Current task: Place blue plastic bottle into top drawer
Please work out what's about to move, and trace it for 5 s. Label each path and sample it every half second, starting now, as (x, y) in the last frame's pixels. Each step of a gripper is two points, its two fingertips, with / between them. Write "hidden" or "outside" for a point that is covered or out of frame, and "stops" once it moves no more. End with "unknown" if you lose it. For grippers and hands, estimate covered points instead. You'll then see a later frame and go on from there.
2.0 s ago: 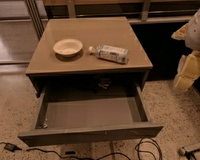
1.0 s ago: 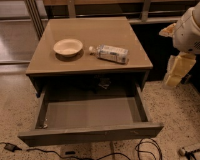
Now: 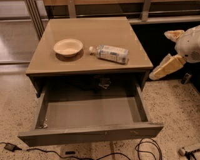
robot gripper: (165, 33)/(151, 78) (165, 33)/(151, 79) (158, 29)/(146, 77) (150, 29)/(140, 75) (145, 27)/(137, 71) (142, 25)/(133, 65) (137, 25)/(127, 61) (128, 27)/(119, 60) (122, 29)/(114, 61) (118, 31)/(112, 62) (114, 36)/(109, 66)

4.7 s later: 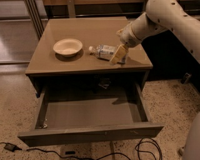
clear plastic bottle with blue label: (110, 54) (110, 54) (110, 54) (110, 54) (109, 55) (108, 54) (108, 53) (109, 52) (113, 50) (119, 57) (117, 66)
robot gripper: (117, 33)/(111, 64) (113, 38)/(108, 68) (111, 41)/(107, 69) (111, 45)/(107, 68) (110, 46)/(106, 65) (110, 46)/(106, 62) (110, 45)/(106, 61) (111, 43)/(107, 60) (115, 40)/(111, 58) (120, 47)/(116, 66) (118, 57)/(114, 75)

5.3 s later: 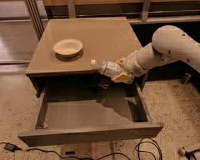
clear plastic bottle with blue label: (114, 71) (115, 75) (117, 91) (114, 91) (111, 94) (108, 95) (105, 95) (103, 97) (102, 98) stops
robot gripper: (115, 63)/(112, 79) (116, 66)/(113, 84) (117, 82)/(117, 102) (114, 83)/(114, 102) (111, 86)/(111, 103) (109, 88)/(108, 104) (107, 88)/(104, 103) (105, 90)/(103, 105) (105, 92)/(102, 106) stops

